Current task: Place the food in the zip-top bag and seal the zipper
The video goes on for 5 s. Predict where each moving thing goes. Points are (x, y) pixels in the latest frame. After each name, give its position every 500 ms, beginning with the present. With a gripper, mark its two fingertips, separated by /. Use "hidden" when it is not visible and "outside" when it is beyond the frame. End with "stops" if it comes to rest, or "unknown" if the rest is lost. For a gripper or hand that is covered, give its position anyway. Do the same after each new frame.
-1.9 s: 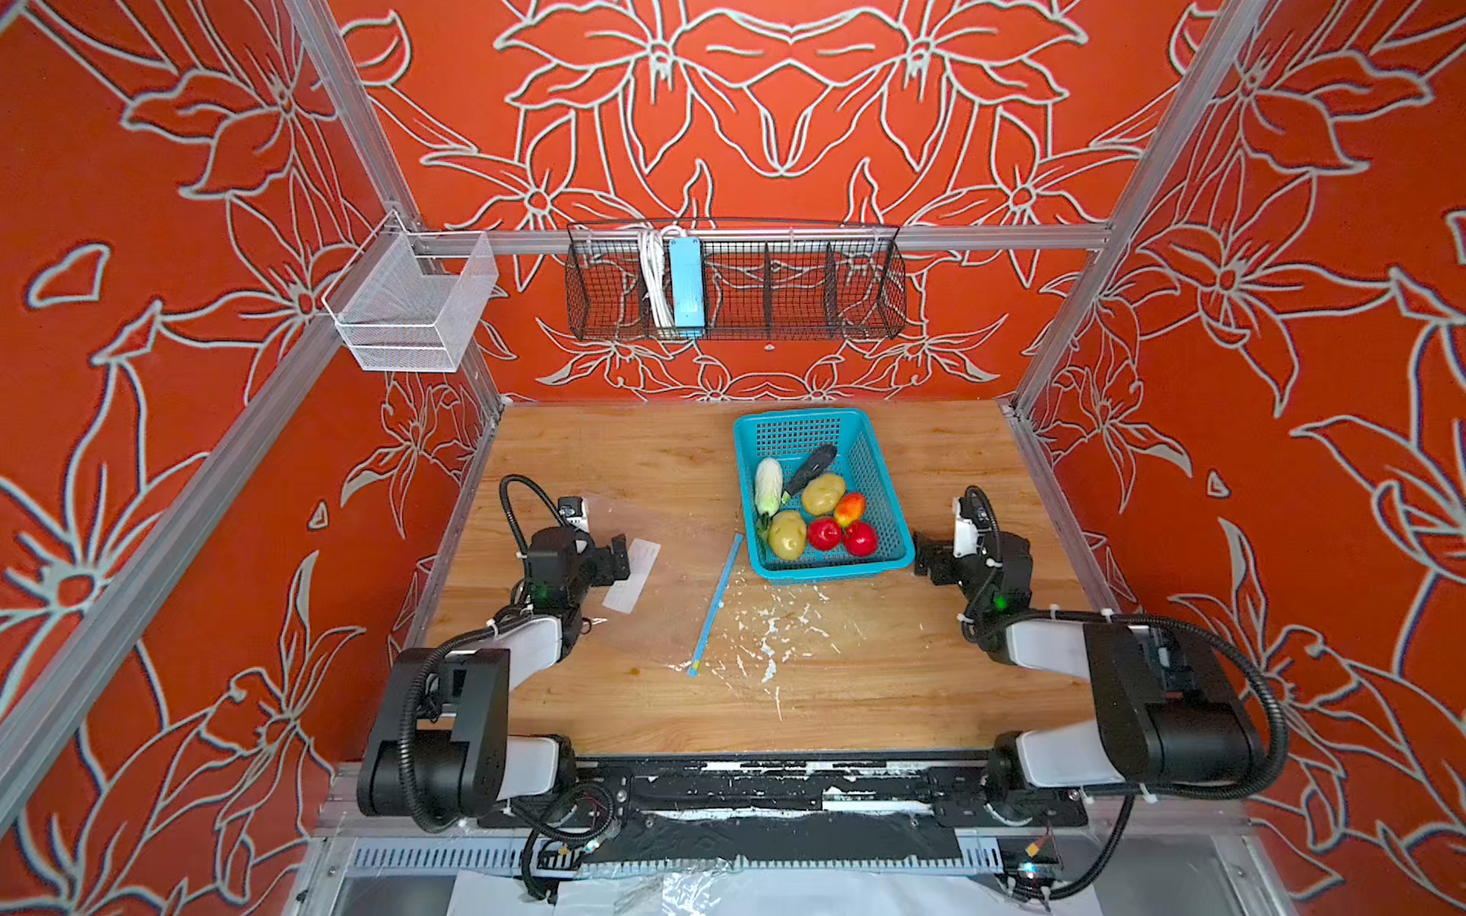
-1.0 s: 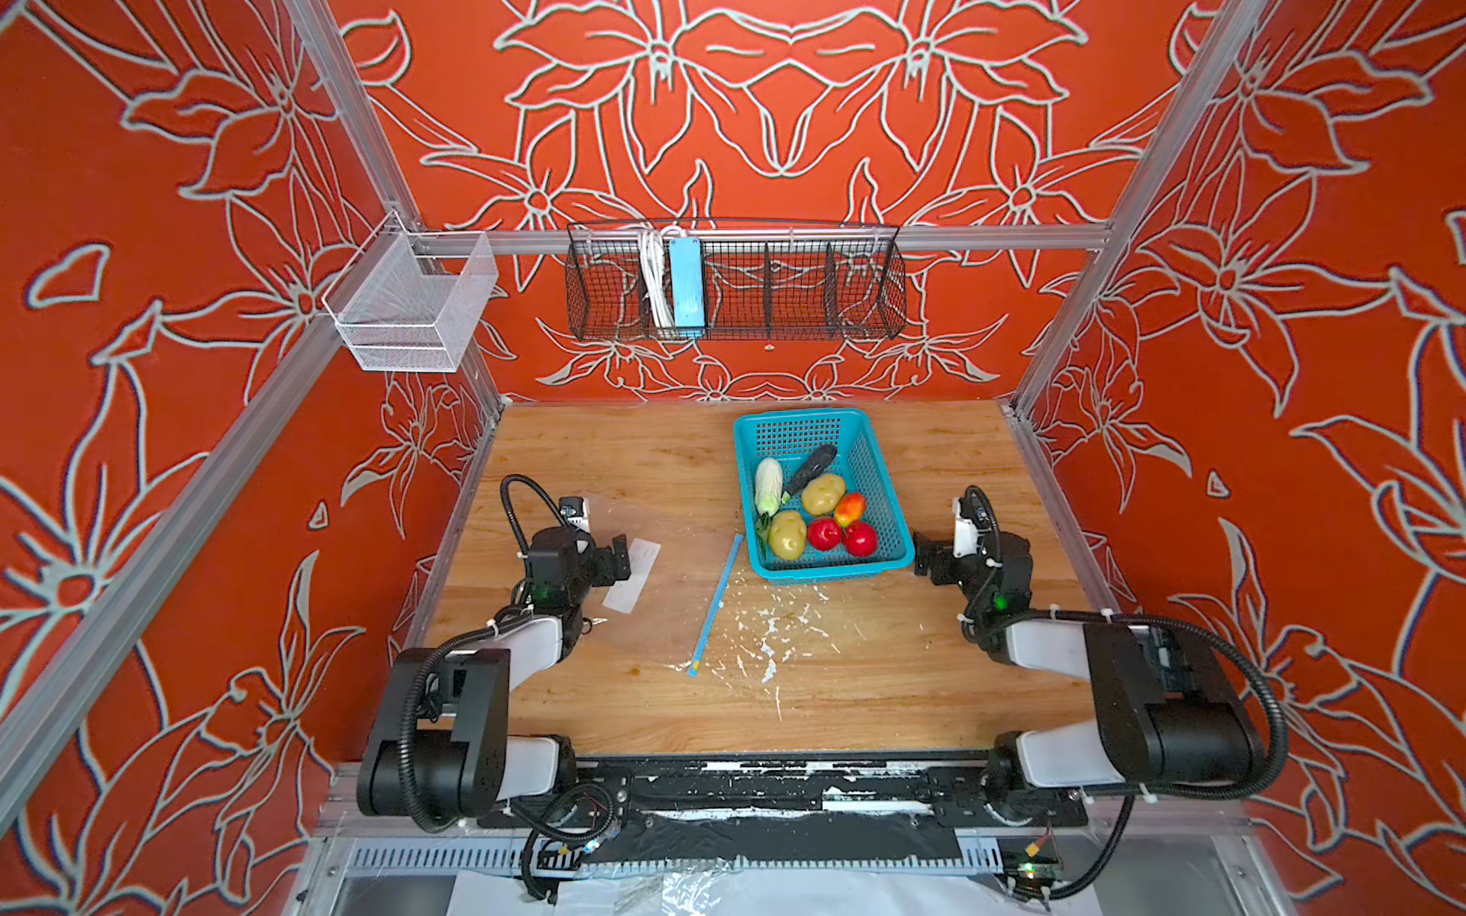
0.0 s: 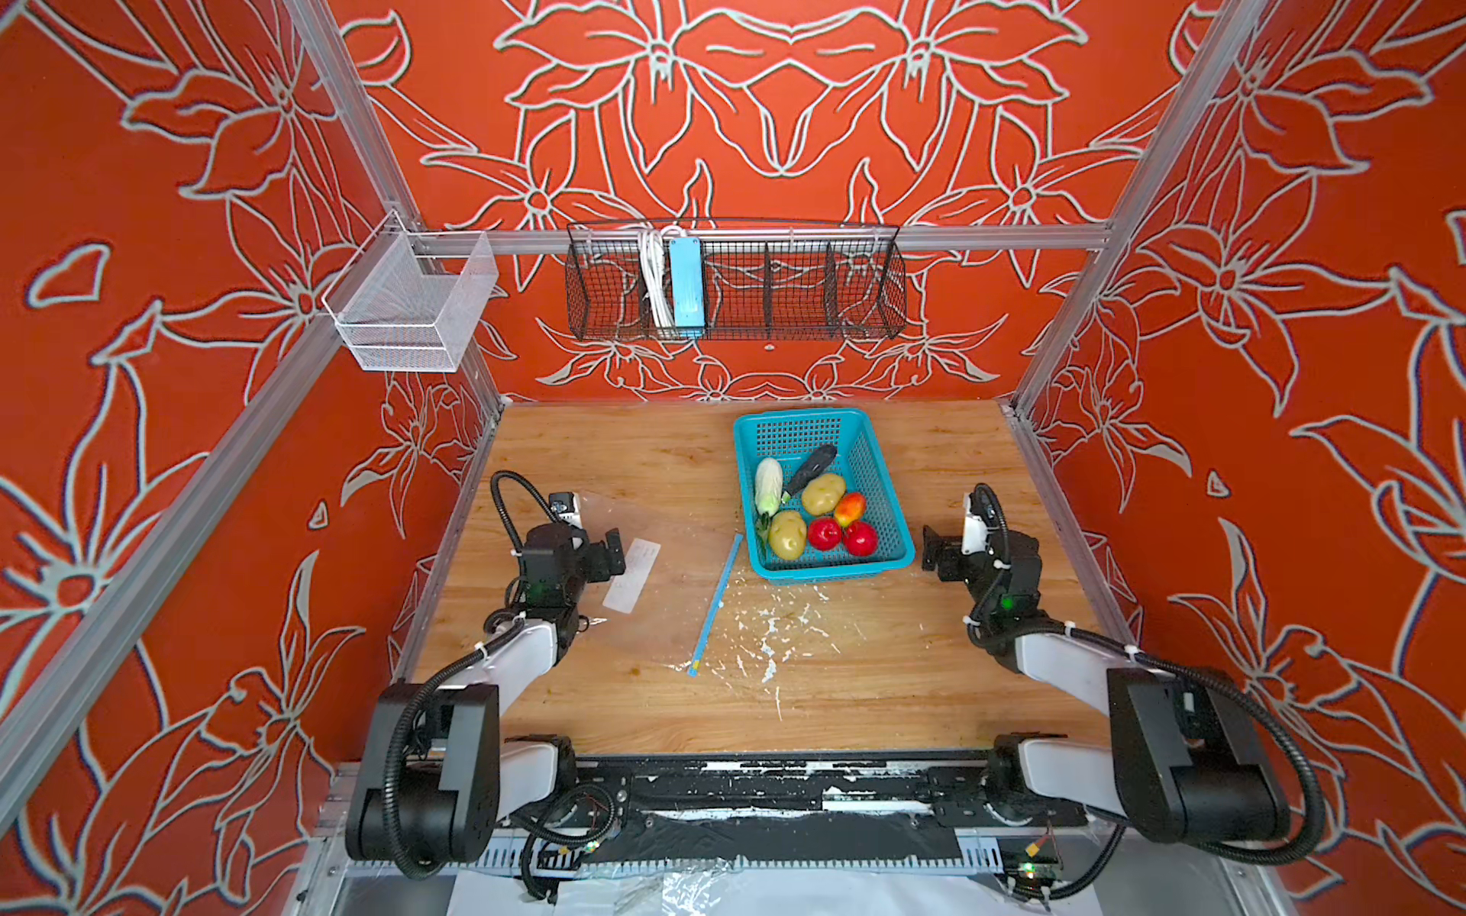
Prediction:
left gripper: (623, 566)/(616, 536) (612, 511)/(598, 481) (645, 544)/(634, 513) (678, 577)/(670, 546) (712, 617)/(711, 585) (736, 636)/(741, 607) (719, 632)/(729, 608) (711, 634)/(722, 611) (708, 634)/(719, 612) stops
right gripper: (923, 563)/(925, 531) (941, 520)/(951, 488) (924, 528)/(931, 496) (907, 537)/(912, 505) (899, 545)/(904, 514) stops

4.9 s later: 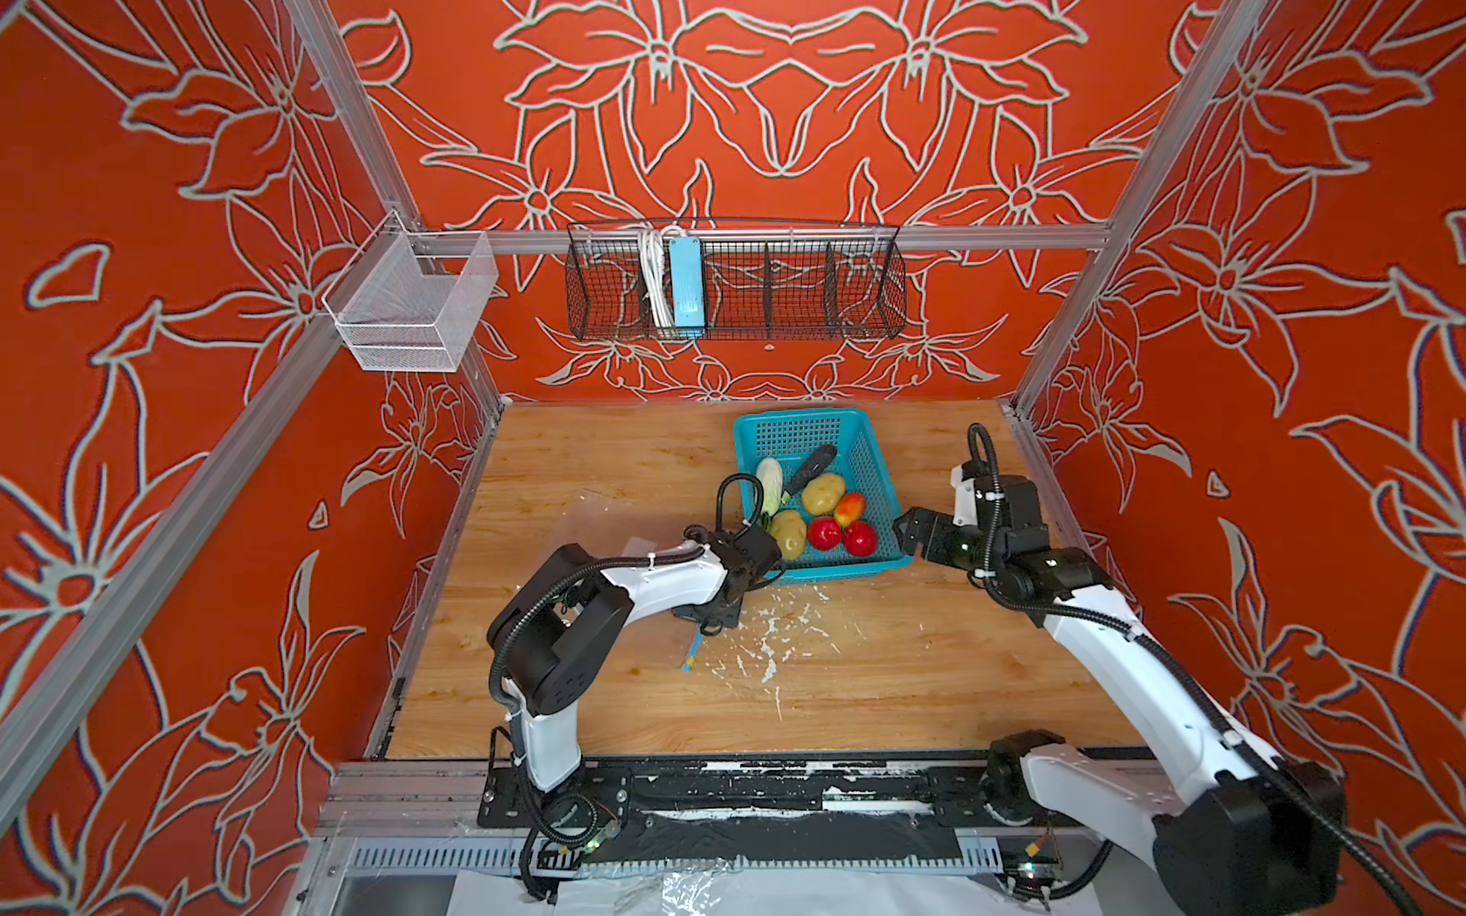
left gripper: (706, 630)/(712, 618) (704, 627)/(709, 618) (702, 616)/(707, 609) (694, 600)/(699, 593) (691, 591)/(695, 584) (693, 585)/(697, 578) (693, 582)/(698, 575) (691, 584)/(696, 577) stops
right gripper: (896, 545)/(900, 515) (897, 545)/(902, 515) (892, 542)/(897, 512) (869, 541)/(873, 508) (832, 544)/(835, 510) (809, 544)/(811, 510) stops

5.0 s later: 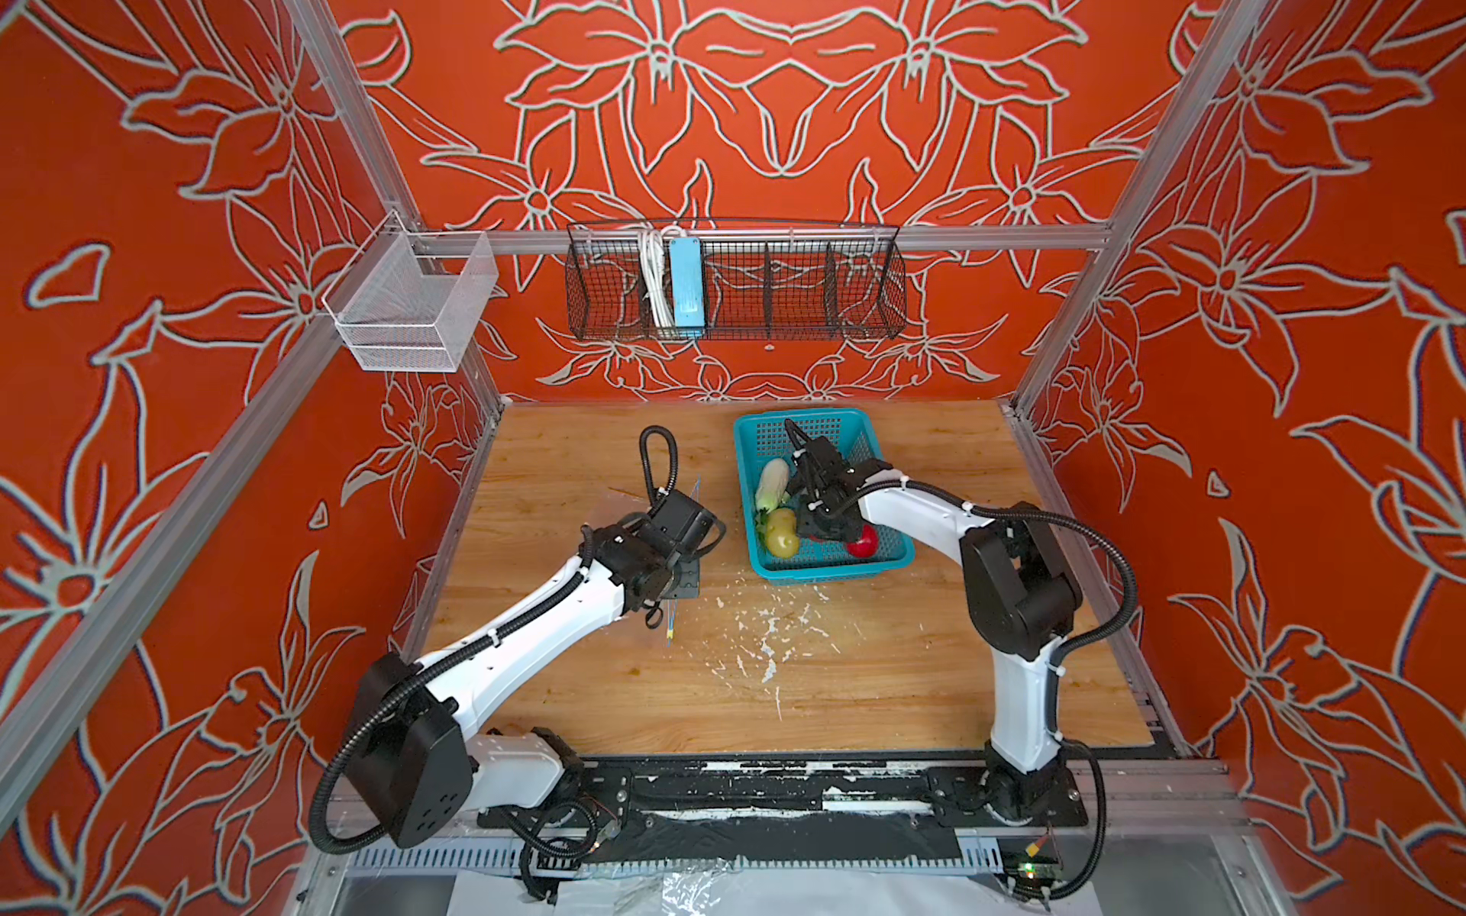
clear zip-top bag: (630, 556) (630, 556) (632, 554) (634, 553) (640, 550) (645, 547) (650, 545) stops
red tomato: (818, 527) (822, 522) (832, 518) (831, 515) (814, 513) (797, 512) (773, 514) (740, 519) (722, 524) (718, 530) (717, 539)
left gripper: (685, 591)/(689, 584) (685, 589)/(689, 582) (687, 587)/(692, 580) (689, 582)/(693, 576) (694, 577)/(698, 570) (700, 571)/(703, 564) (705, 567)/(708, 560) stops
right gripper: (804, 536)/(813, 513) (806, 531)/(818, 508) (818, 529)/(826, 502) (816, 527)/(823, 499) (802, 528)/(809, 498) (789, 529)/(795, 497) (766, 532)/(772, 500) (734, 536)/(739, 505) (719, 540)/(722, 510) (714, 546)/(716, 516) (712, 555)/(715, 525)

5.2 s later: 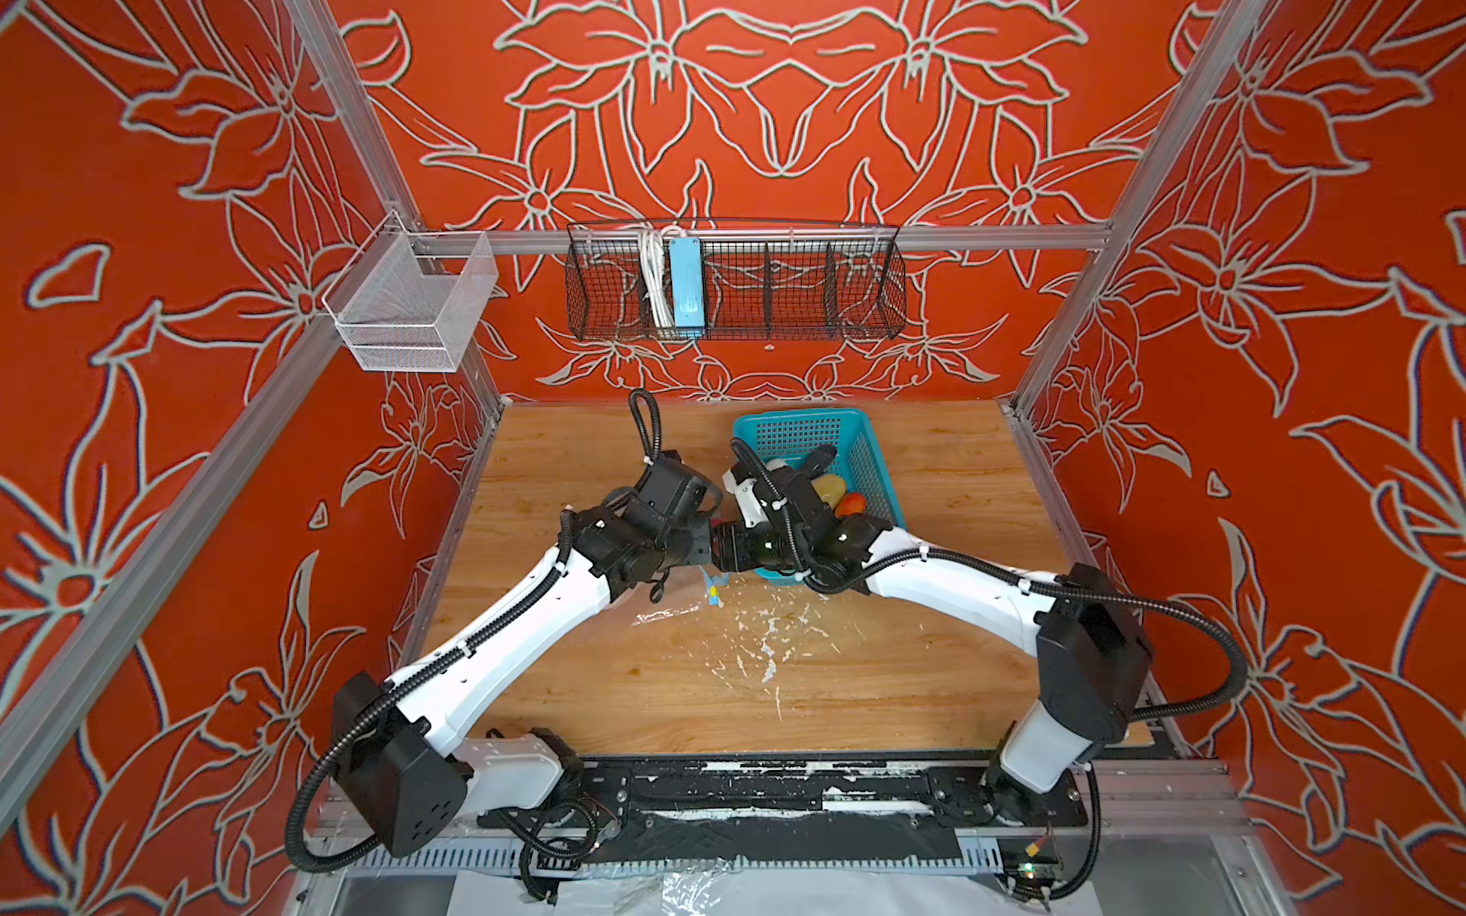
clear zip-top bag: (660, 547) (660, 547) (657, 550) (660, 545) (661, 545) (657, 542) (657, 538) (669, 525) (677, 510) stops
left gripper: (703, 556)/(706, 550) (701, 556)/(703, 550) (696, 566)/(699, 559) (697, 565)/(699, 558) (698, 563)/(700, 556) (694, 563)/(696, 556) (692, 561)/(694, 554) (694, 547)/(697, 540) (694, 527)/(696, 520) (683, 518)/(685, 511) (685, 518)/(687, 511)
right gripper: (712, 559)/(715, 529) (712, 568)/(715, 538) (710, 575)/(712, 545) (716, 568)/(725, 538) (710, 559)/(716, 529) (698, 559)/(699, 526) (694, 561)/(692, 524) (742, 566)/(721, 528) (774, 556)/(762, 514) (788, 552)/(783, 509) (779, 554)/(772, 513)

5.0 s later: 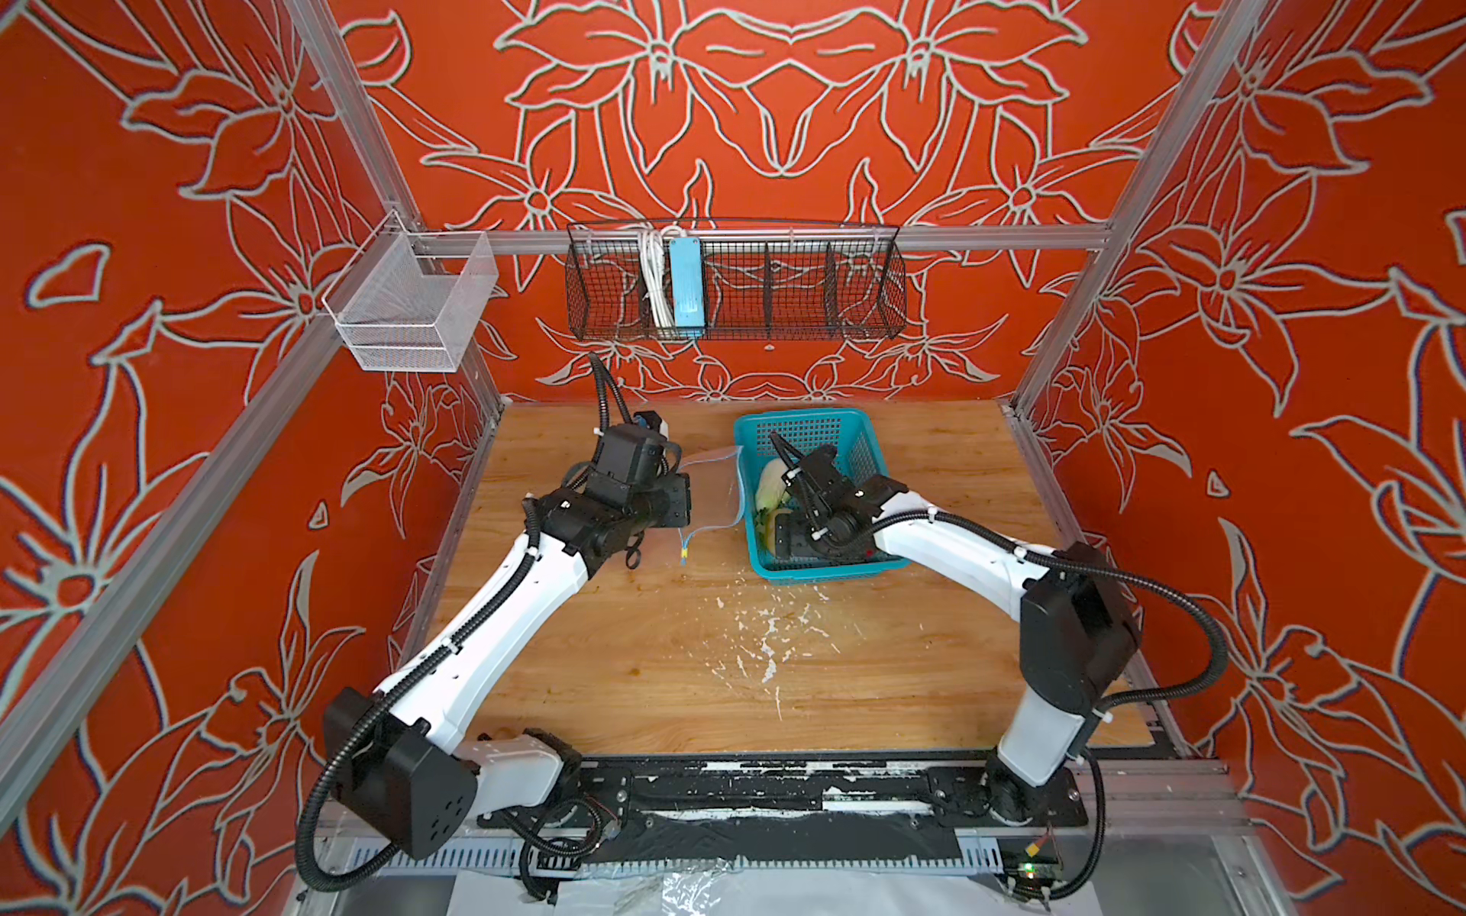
red tomato: hidden (861, 540) (861, 540) (861, 540) (861, 541) (859, 544) (835, 552) stops
yellow potato: (781, 534) (781, 536) (781, 536) (781, 534) (781, 527) (779, 517) (779, 510) stops
right gripper: (779, 554)/(772, 513) (772, 548)/(769, 512) (765, 540)/(775, 508) (765, 538)/(776, 508) (771, 538)/(775, 503) (776, 540)/(776, 502) (771, 529)/(778, 496) (776, 527)/(773, 493) (783, 529)/(770, 494) stops

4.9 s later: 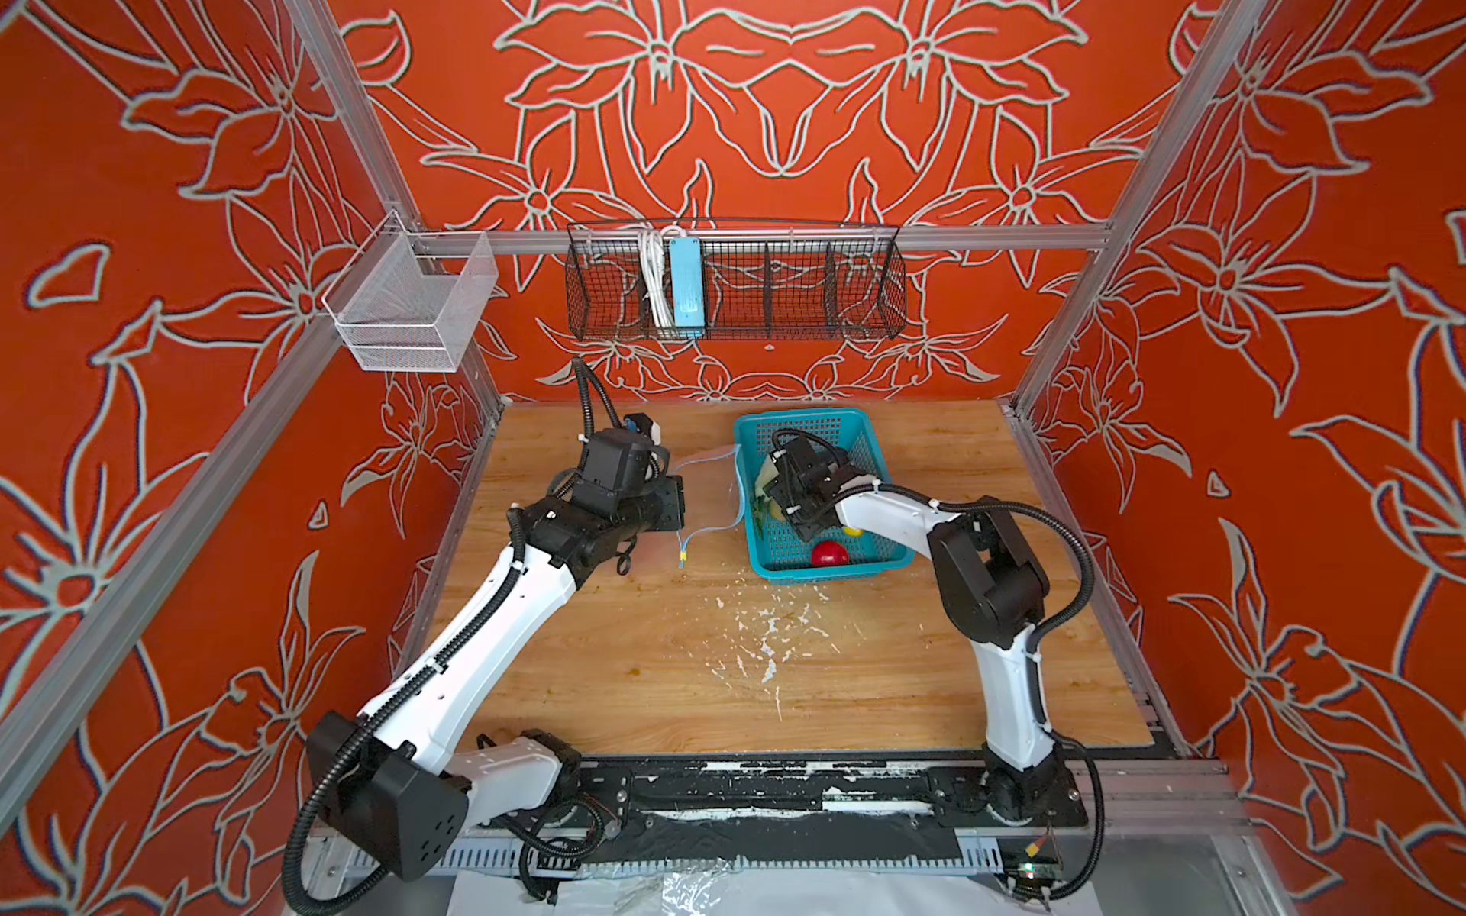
yellow potato: (783, 502) (786, 504) (786, 504) (798, 496) (809, 500) (809, 508) (797, 504) (782, 497) (755, 481) (726, 482) (705, 485)
right gripper: (790, 522)/(770, 488) (795, 522)/(774, 485) (795, 522)/(774, 485) (810, 514)/(788, 479) (819, 517)/(793, 481) (816, 522)/(789, 483) (805, 519)/(781, 485) (789, 515)/(767, 483) (752, 505)/(733, 473) (722, 509)/(704, 477) (703, 512)/(686, 480)

